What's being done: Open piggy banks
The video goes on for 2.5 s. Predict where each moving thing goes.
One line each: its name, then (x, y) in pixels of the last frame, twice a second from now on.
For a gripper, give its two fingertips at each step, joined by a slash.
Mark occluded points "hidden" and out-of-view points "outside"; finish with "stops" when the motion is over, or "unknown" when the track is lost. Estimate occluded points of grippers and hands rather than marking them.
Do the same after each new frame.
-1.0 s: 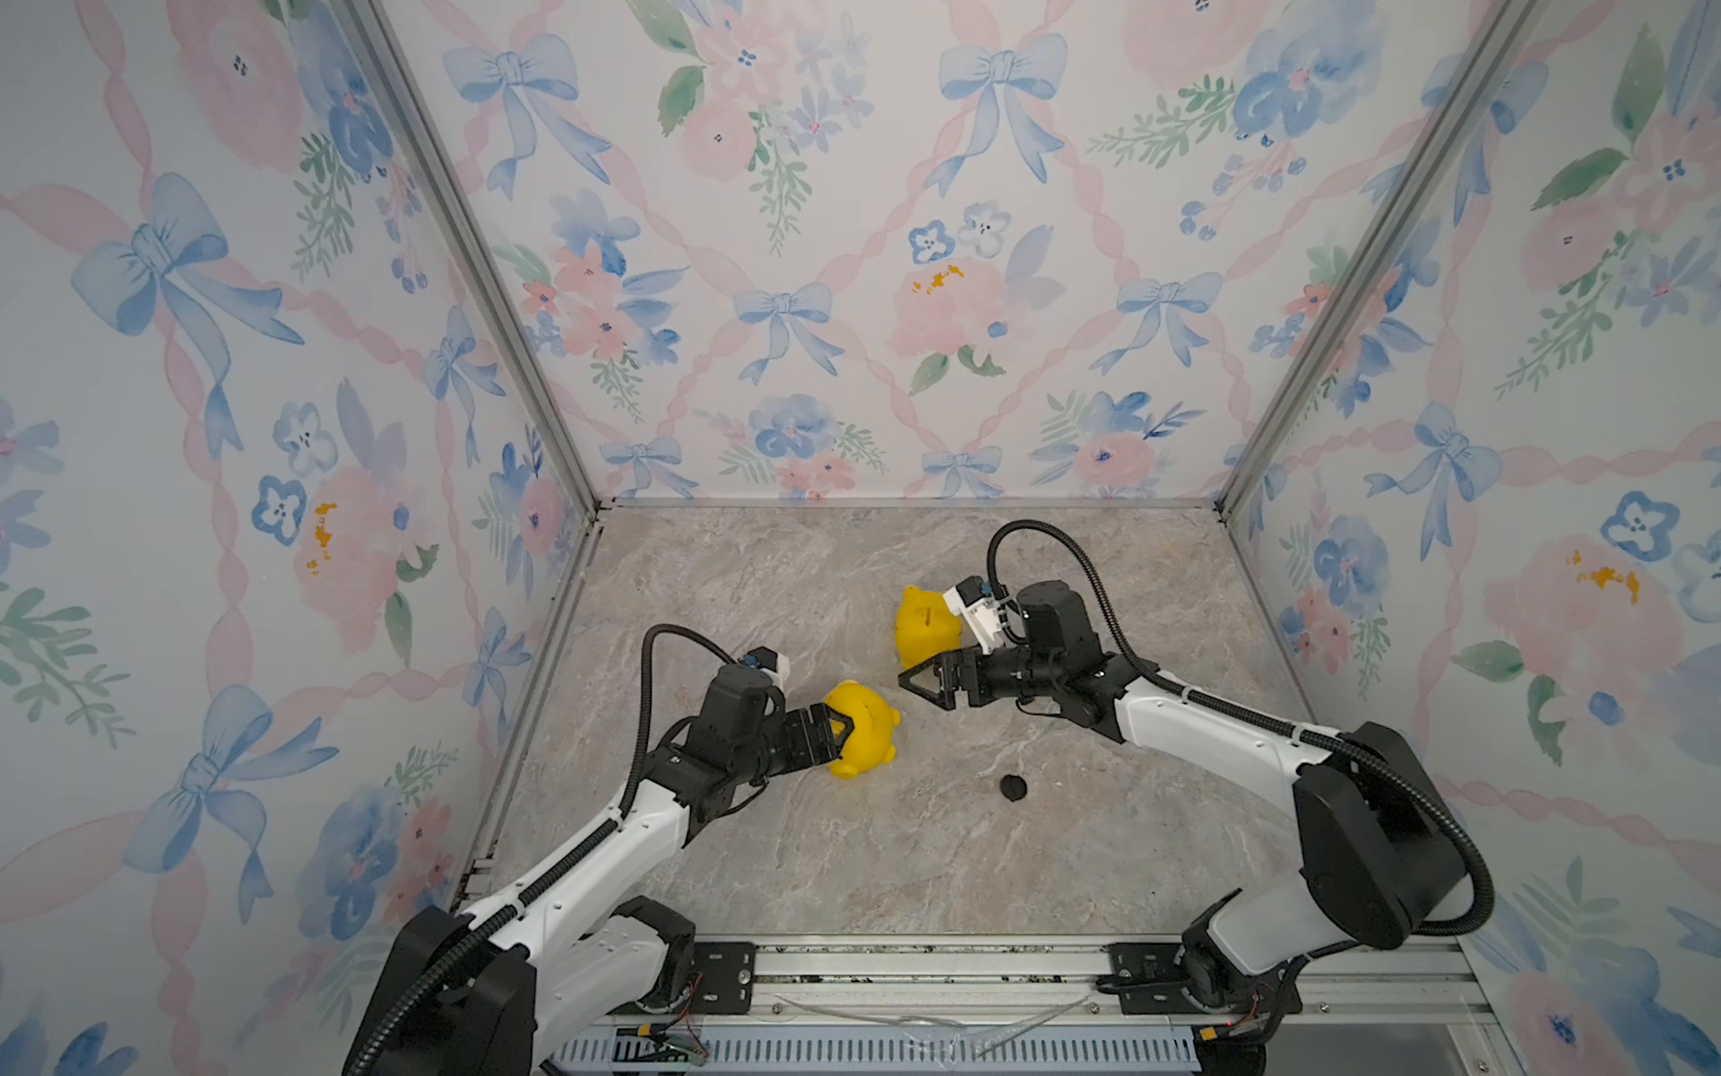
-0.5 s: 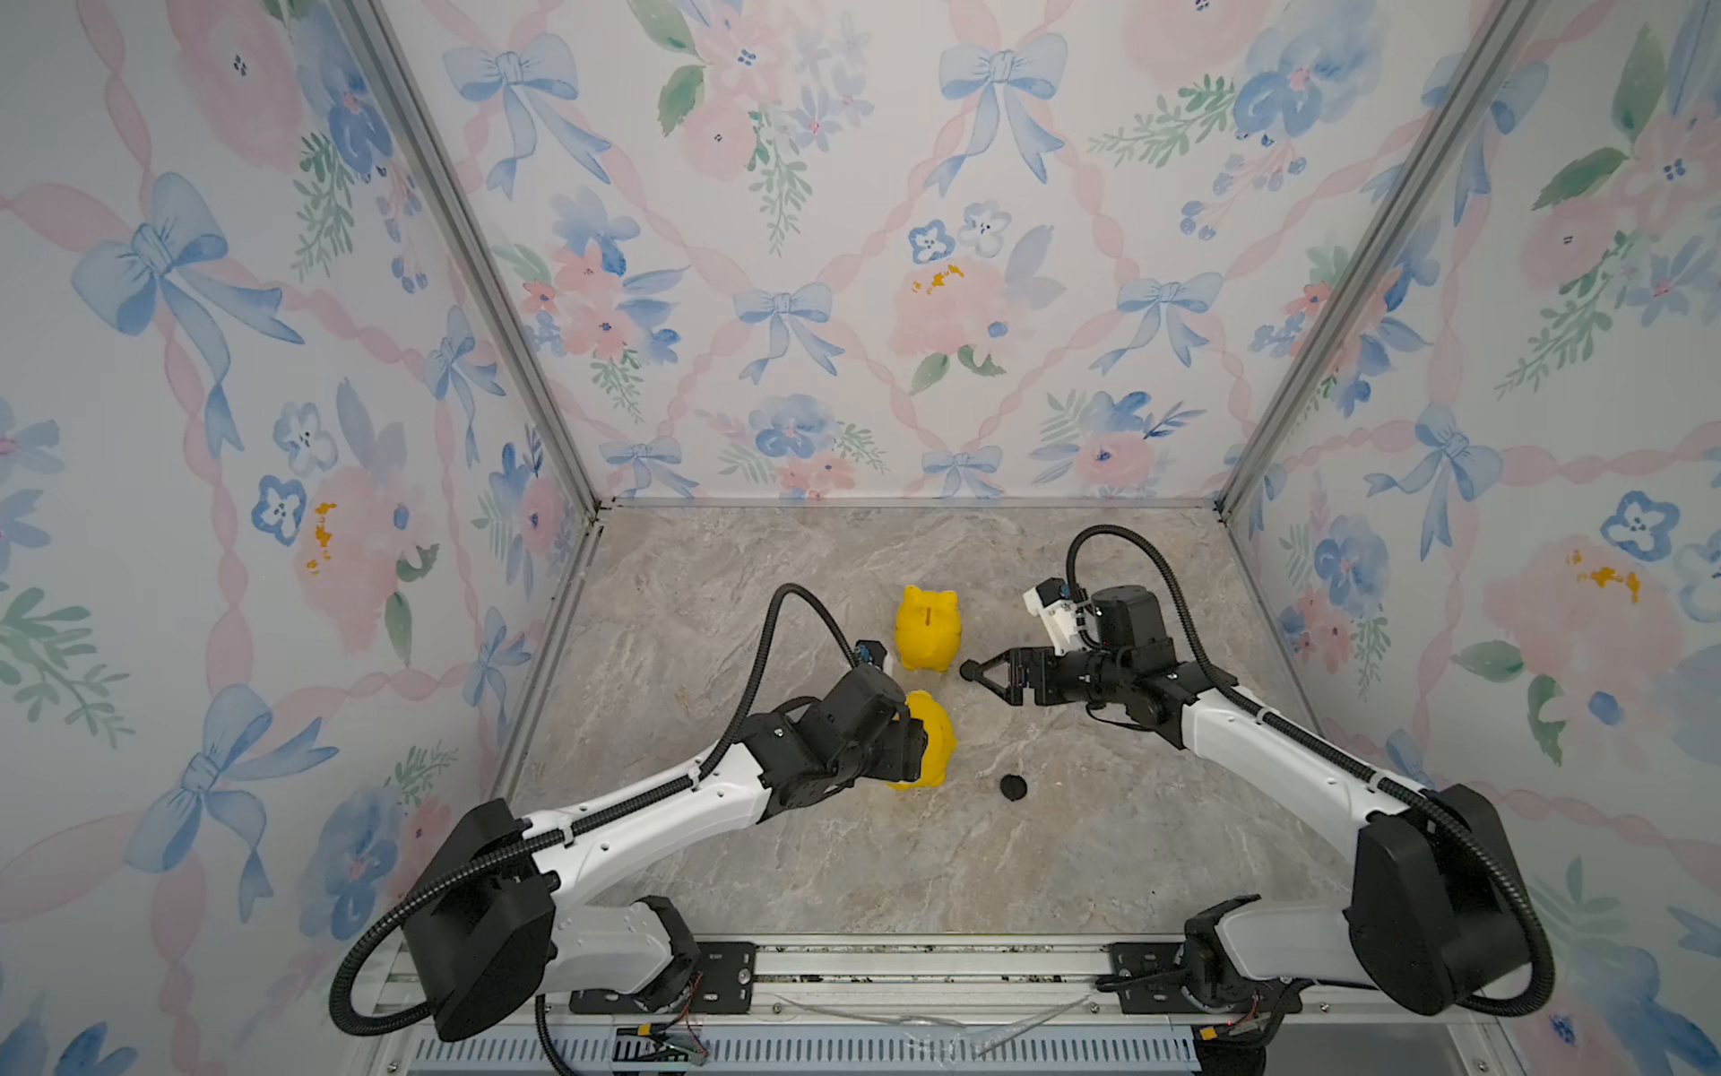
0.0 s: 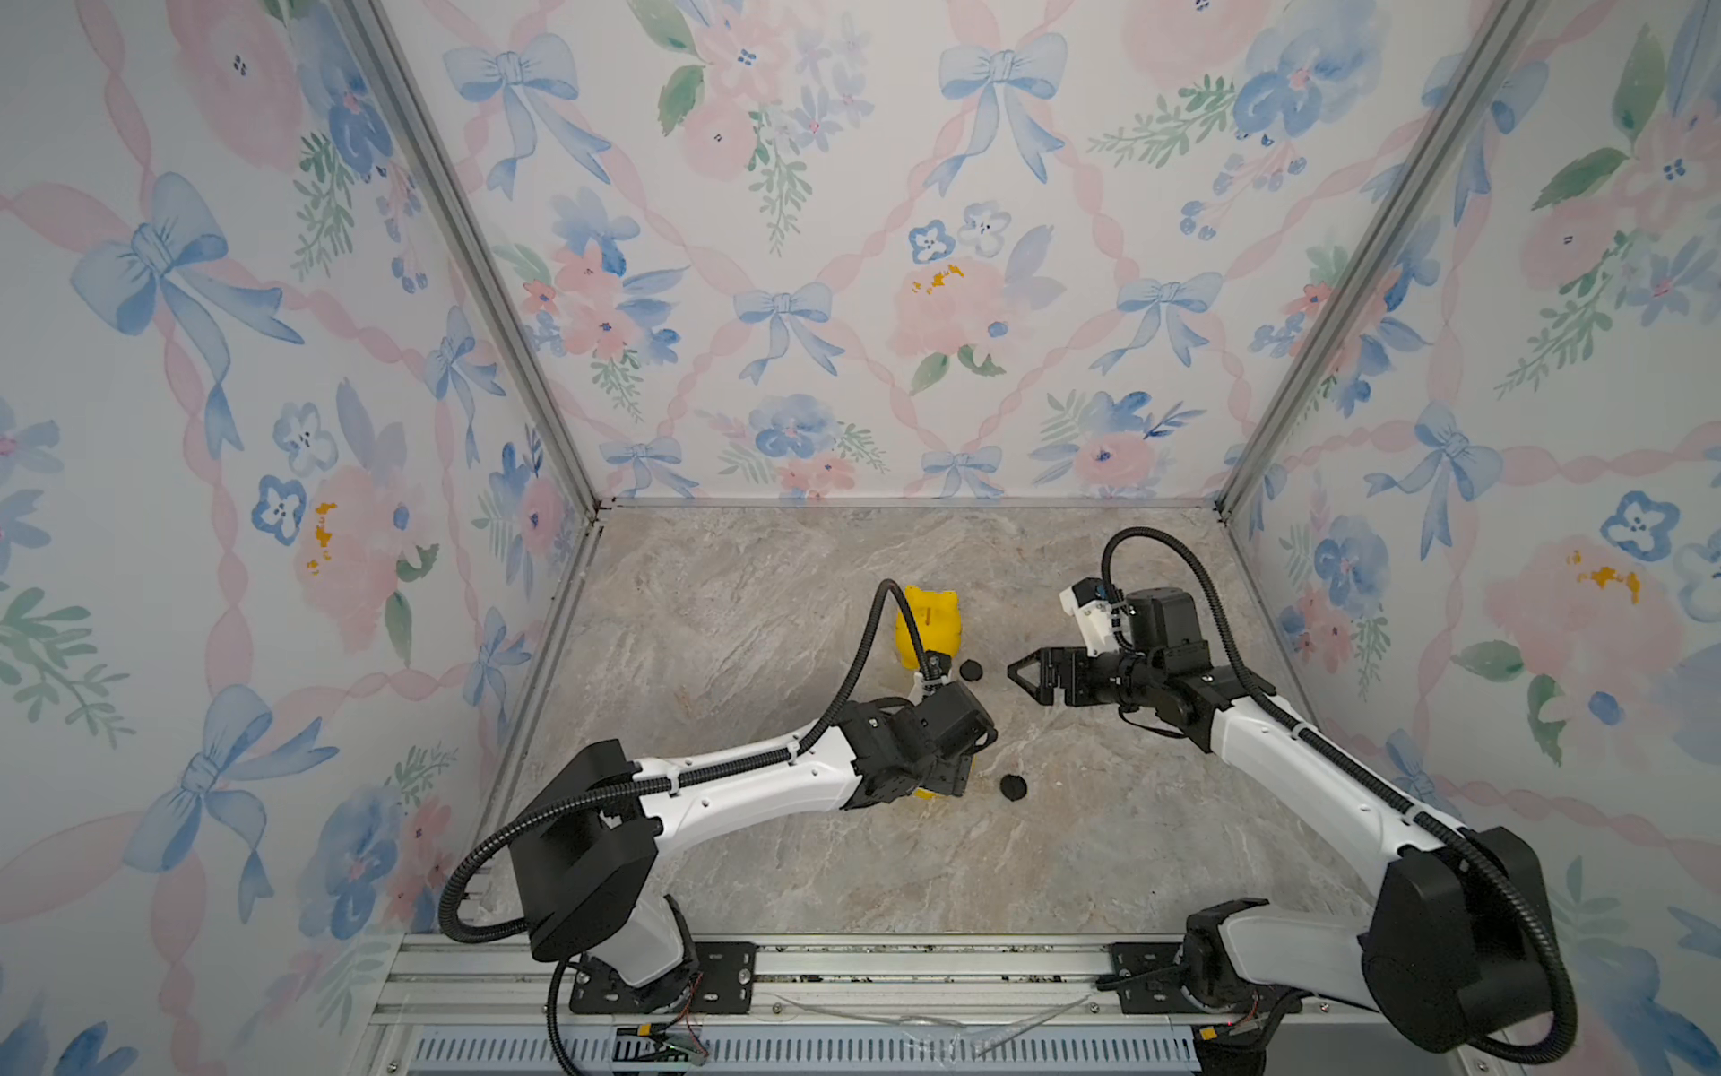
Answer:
robot's left gripper: (898, 736)/(959, 754) (901, 722)/(973, 746) (750, 628)/(825, 631) (637, 670)/(706, 655) (659, 649)/(727, 643) (666, 659)/(734, 657)
robot's right gripper: (1011, 671)/(1057, 669) (1017, 680)/(1065, 677) (1063, 674)/(1124, 669) (1105, 676)/(1170, 670) (1110, 660)/(1174, 662) (1092, 652)/(1153, 648)

